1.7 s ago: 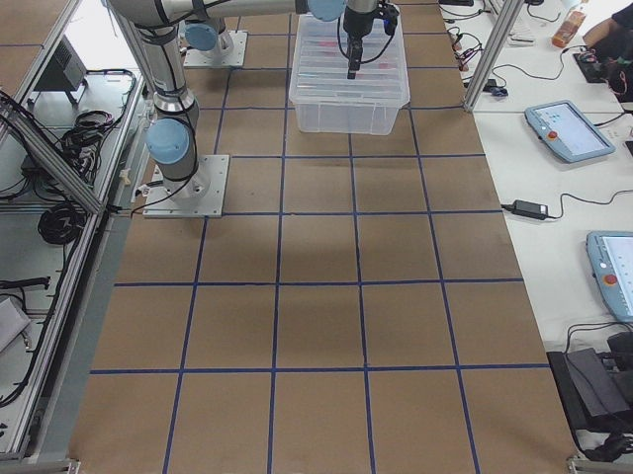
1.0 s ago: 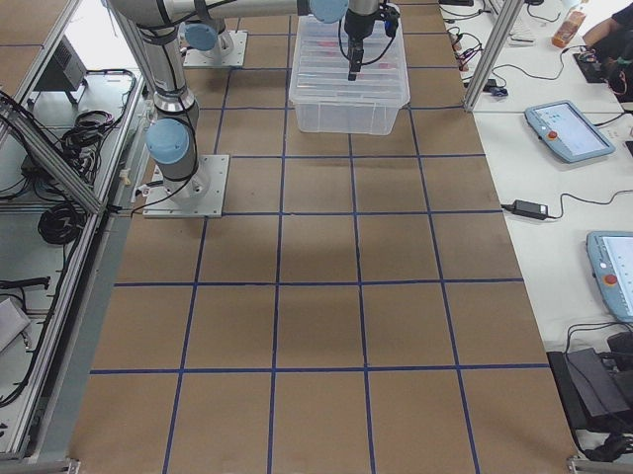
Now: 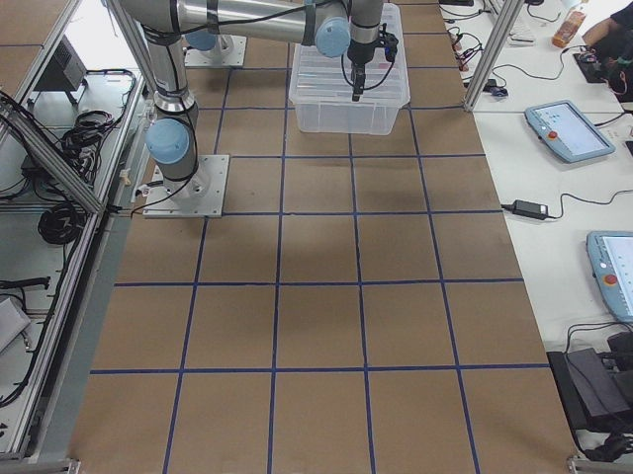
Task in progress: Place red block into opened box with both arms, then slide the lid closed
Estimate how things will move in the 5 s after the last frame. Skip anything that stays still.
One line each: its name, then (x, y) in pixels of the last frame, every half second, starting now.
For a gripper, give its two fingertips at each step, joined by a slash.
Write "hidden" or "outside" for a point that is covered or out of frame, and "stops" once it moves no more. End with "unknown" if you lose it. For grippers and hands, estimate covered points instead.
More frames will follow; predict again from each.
clear plastic box lid: (350, 53) (350, 53) (350, 56) (351, 66) (352, 75) (352, 83) (351, 91) stops
robot's left gripper: outside outside outside outside outside outside outside outside (338, 1)/(338, 10) (337, 10)/(336, 19) (338, 15)/(338, 23)
robot's right gripper: (354, 81)/(355, 100) (351, 96)/(352, 115) (349, 104)/(350, 122) (352, 120)/(353, 137) (353, 132)/(353, 149) (352, 137)/(350, 155) (352, 146)/(348, 165) (355, 144)/(350, 162) (362, 102)/(358, 121) (345, 66)/(338, 84) (336, 63)/(328, 81)

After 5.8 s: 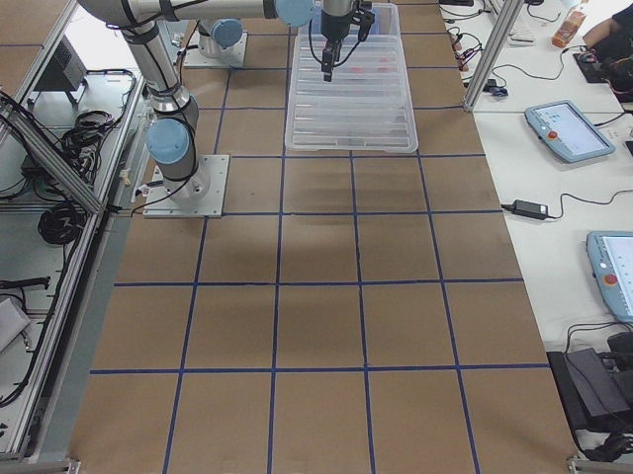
clear plastic box lid: (351, 92) (351, 92) (351, 92) (351, 92) (351, 92) (351, 92) (351, 92) (351, 92) (351, 90) (350, 82) (350, 74)
robot's left gripper: (338, 18)/(338, 21) outside outside (342, 8)/(342, 12) (346, 27)/(346, 32) (341, 35)/(342, 39) (339, 41)/(340, 45) (343, 45)/(344, 50) (348, 34)/(350, 45) (344, 4)/(346, 16) outside
robot's right gripper: (336, 62)/(328, 81) (336, 63)/(328, 81) (338, 70)/(331, 89) (342, 105)/(336, 127) (340, 148)/(335, 172) (339, 167)/(335, 191) (338, 162)/(335, 185) (339, 157)/(337, 180) (340, 156)/(338, 179) (340, 150)/(339, 173) (340, 138)/(341, 160)

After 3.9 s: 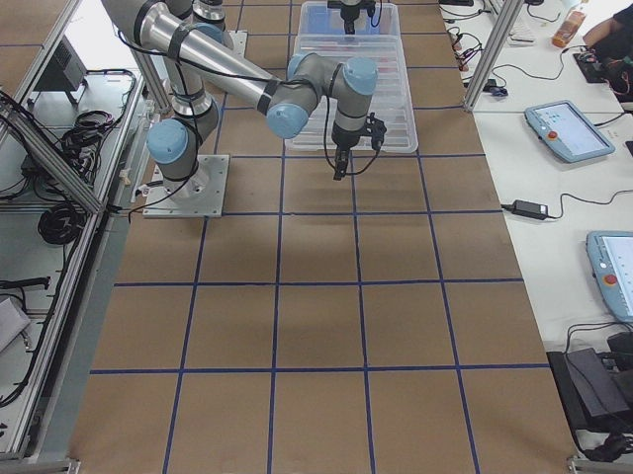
clear plastic box lid: (351, 92) (350, 84) (350, 76) (349, 68) (349, 60) (348, 54) stops
robot's left gripper: (348, 40)/(349, 48) (346, 14)/(348, 26) outside outside outside stops
robot's right gripper: (339, 156)/(338, 179) (340, 152)/(339, 174) (341, 141)/(341, 163) (339, 128)/(341, 148) (339, 116)/(342, 135) (339, 112)/(343, 131) (347, 99)/(351, 118) (348, 62)/(348, 80) (346, 60)/(344, 79) (348, 55)/(345, 74) (351, 56)/(349, 75)

